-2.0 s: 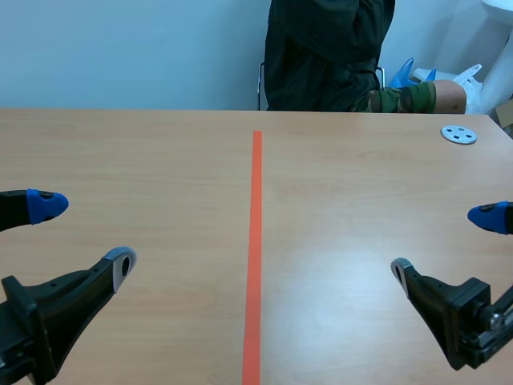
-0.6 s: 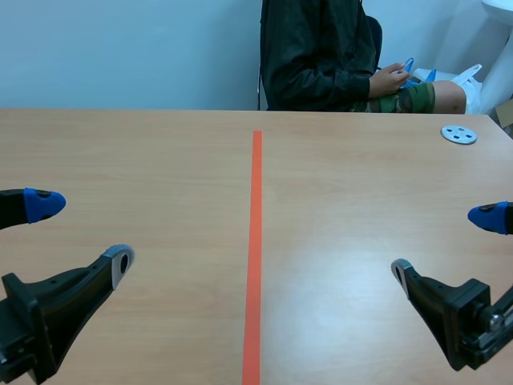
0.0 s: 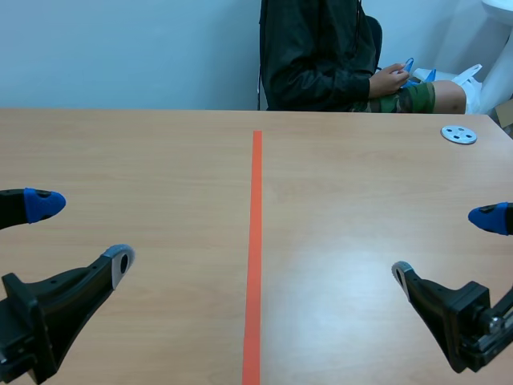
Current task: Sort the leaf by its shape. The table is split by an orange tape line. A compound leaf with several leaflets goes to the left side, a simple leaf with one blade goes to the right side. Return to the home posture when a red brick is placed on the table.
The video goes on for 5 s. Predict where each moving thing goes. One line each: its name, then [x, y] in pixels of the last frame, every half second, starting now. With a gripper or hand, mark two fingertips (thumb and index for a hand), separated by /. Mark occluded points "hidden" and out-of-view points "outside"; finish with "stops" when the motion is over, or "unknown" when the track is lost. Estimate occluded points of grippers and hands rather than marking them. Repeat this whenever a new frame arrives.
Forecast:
tall white card with single narrow leaf: hidden hidden [408, 12] [356, 75] [303, 139] [251, 202] [254, 246] [256, 254] stops
hand on the left: [404, 65]/[409, 73] [405, 65]/[409, 74] [398, 38]/[410, 40] [351, 100]/[354, 107] [303, 162]/[299, 173] [255, 225]/[244, 240] [264, 251]/[243, 266] [353, 137]/[343, 158] [382, 96]/[381, 115] [391, 83]/[397, 96] [401, 70]/[413, 78]
hand on the right: outside outside [414, 3]/[418, 10] [419, 32]/[427, 41] [425, 61]/[436, 71] [430, 90]/[446, 102] [432, 89]/[448, 101] [432, 88]/[446, 100] [424, 83]/[432, 94] [415, 77]/[415, 88] [406, 71]/[398, 81]
robot's left gripper: [56, 203]/[118, 244] [56, 203]/[118, 244] [56, 203]/[118, 244] [56, 203]/[118, 244] [56, 203]/[118, 244] [56, 203]/[118, 244] [56, 203]/[118, 244] [56, 203]/[118, 244] [62, 217]/[121, 260] [91, 231]/[139, 284] [132, 257]/[170, 309]

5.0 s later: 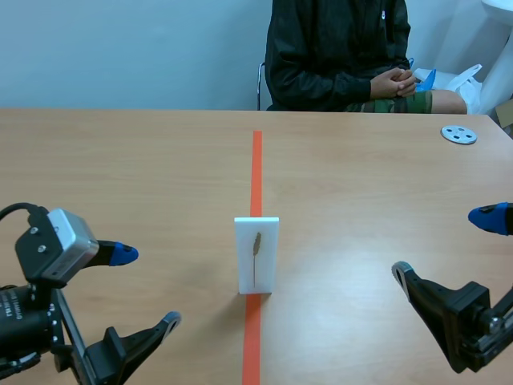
tall white card with single narrow leaf: [256, 254] [256, 254] [256, 254] [256, 254] [256, 254] [256, 254] [195, 221] [119, 181] [51, 151] [15, 164] [15, 178]
hand on the right: [406, 71]/[398, 81] [406, 71]/[398, 81] [406, 71]/[398, 81] [406, 71]/[398, 81] [406, 71]/[398, 81] [406, 71]/[398, 81] [406, 71]/[398, 81] [406, 71]/[398, 81] [406, 71]/[398, 81] [406, 71]/[398, 81] [408, 65]/[409, 76]
robot's left gripper: [132, 257]/[170, 309] [185, 257]/[220, 304] [219, 249]/[256, 293] [230, 239]/[267, 279] [253, 244]/[272, 263] [262, 253]/[263, 253] [288, 190]/[289, 190] [163, 130]/[164, 130] [55, 156]/[56, 156] [17, 163]/[18, 163] [15, 178]/[16, 178]

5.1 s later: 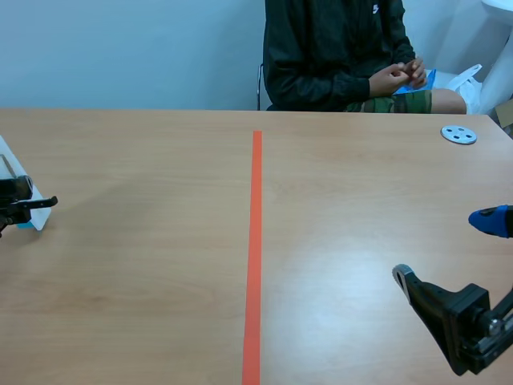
tall white card with single narrow leaf: [15, 181] [40, 192] [41, 192] [44, 190] stops
compound leaf card with green brick: hidden hidden hidden hidden hidden hidden [379, 35] [374, 51] [332, 117] [269, 236] [253, 269]
hand on the left: [402, 65]/[409, 76] [403, 67]/[411, 77] [405, 68]/[413, 77] [405, 68]/[413, 78] [408, 69]/[416, 78] [393, 60]/[402, 67] [374, 49]/[385, 53] [371, 63]/[378, 66] [320, 124]/[323, 136] [276, 223]/[251, 238] [288, 208]/[262, 224]
hand on the right: [409, 64]/[411, 75] [405, 83]/[409, 92] outside [408, 85]/[414, 91] [411, 86]/[417, 91] [405, 60]/[409, 66] [397, 27]/[398, 35] [425, 73]/[432, 85] [429, 85]/[441, 97] [431, 90]/[446, 103] [431, 89]/[445, 102]
robot's left gripper: [19, 179]/[19, 179] [44, 189]/[45, 189] [41, 187]/[48, 186] [4, 172]/[40, 170] outside/[30, 113] [40, 117]/[95, 158] [74, 211]/[131, 258] [90, 234]/[152, 275] stops

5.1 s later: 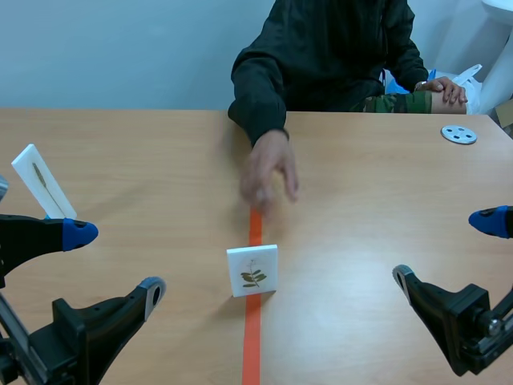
compound leaf card with green brick: [252, 271] [252, 271] [252, 271] [252, 271] [252, 271] [250, 274] [253, 259] [260, 232] [341, 181] [441, 123] [450, 166]
hand on the left: [293, 199]/[269, 215] [390, 76]/[391, 86] [401, 73]/[400, 81] [404, 74]/[402, 82] [404, 74]/[402, 82] [403, 74]/[401, 82] [404, 74]/[405, 80] [405, 72]/[411, 78] stops
hand on the right: [430, 89]/[445, 102] [422, 87]/[436, 96] [418, 86]/[431, 96] [417, 85]/[427, 96] [421, 80]/[424, 94] [420, 84]/[422, 95] outside outside outside outside [444, 71]/[450, 71]
robot's right gripper: [402, 275]/[471, 227] [402, 276]/[470, 227] [360, 265]/[416, 212] [300, 282]/[341, 231] [230, 311]/[267, 254] [236, 310]/[255, 277] [244, 295]/[253, 281] [252, 271]/[255, 267] [360, 177]/[363, 175] [436, 133]/[440, 132] [445, 171]/[449, 171]

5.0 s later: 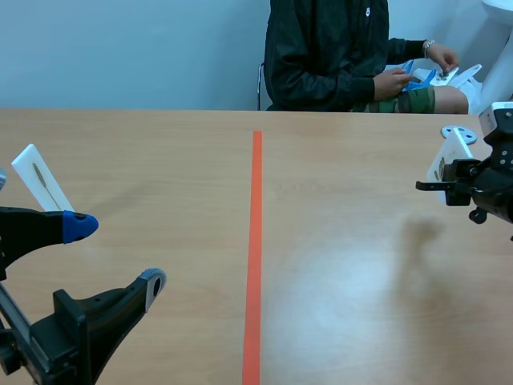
compound leaf card with green brick: [450, 166] [447, 187] [446, 199] [446, 203] [446, 206] hidden hidden [446, 206] stops
fern-like leaf card with red brick: [444, 78] [414, 66] [404, 59] [409, 56] [411, 54] [411, 53] [411, 52] [408, 48] [394, 38] [353, 58] [308, 136]
hand on the left: [406, 71]/[413, 77] [402, 68]/[410, 72] [402, 66]/[409, 69] [404, 65]/[411, 67] [405, 65]/[411, 66] [404, 65]/[410, 65] [404, 64]/[410, 65] [399, 62]/[407, 60] [382, 53]/[393, 50] [346, 71]/[356, 76] [311, 137]/[307, 146]
hand on the right: [444, 71]/[450, 71] [415, 59]/[423, 57] [407, 52]/[417, 50] [412, 48]/[424, 48] [416, 45]/[429, 47] [416, 45]/[429, 46] [417, 44]/[429, 45] [431, 45]/[441, 50] [443, 72]/[452, 86] [457, 99]/[463, 111] [465, 105]/[469, 113]
robot's right gripper: [445, 171]/[449, 171] [440, 196]/[444, 196] [440, 210]/[444, 210] [423, 207]/[456, 208] [441, 148]/[495, 145] [428, 98]/[482, 87] [379, 158]/[417, 142] [356, 268]/[393, 225] [371, 271]/[412, 222] [367, 244]/[419, 200] [336, 258]/[397, 210]

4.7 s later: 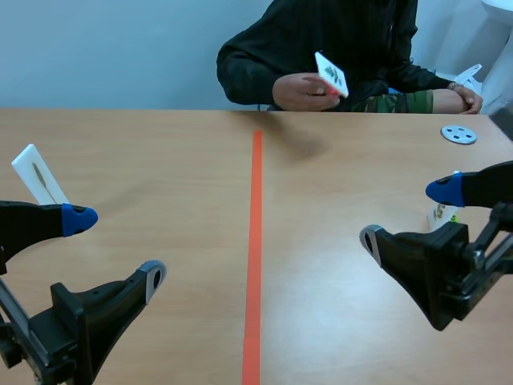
fern-like leaf card with red brick: [331, 75] [293, 176] [255, 277] [255, 277] [255, 277] [255, 277] [255, 277] [254, 278] [248, 283] [247, 282] [267, 255]
hand on the left: [328, 85]/[337, 96] [300, 171]/[287, 179] [272, 257]/[236, 261] [362, 62]/[362, 71] [393, 76]/[390, 83] [393, 75]/[391, 82] [393, 74]/[391, 81] [393, 73]/[391, 80] [393, 74]/[392, 81] stops
hand on the right: [465, 105]/[469, 113] [465, 105]/[469, 113] [466, 105]/[468, 114] [464, 110]/[470, 116] [467, 112]/[475, 117] [466, 112]/[475, 117] [466, 112]/[475, 117] [466, 111]/[474, 117] [468, 106]/[472, 114] [449, 97]/[454, 104] [411, 87]/[421, 90]
robot's right gripper: [367, 240]/[426, 197] [337, 256]/[398, 209] [341, 260]/[402, 211] [342, 260]/[403, 211] [335, 263]/[391, 222] [294, 294]/[338, 242] [254, 308]/[292, 250] [223, 321]/[261, 265] [235, 310]/[252, 284] [244, 297]/[246, 292] [267, 264]/[269, 261]

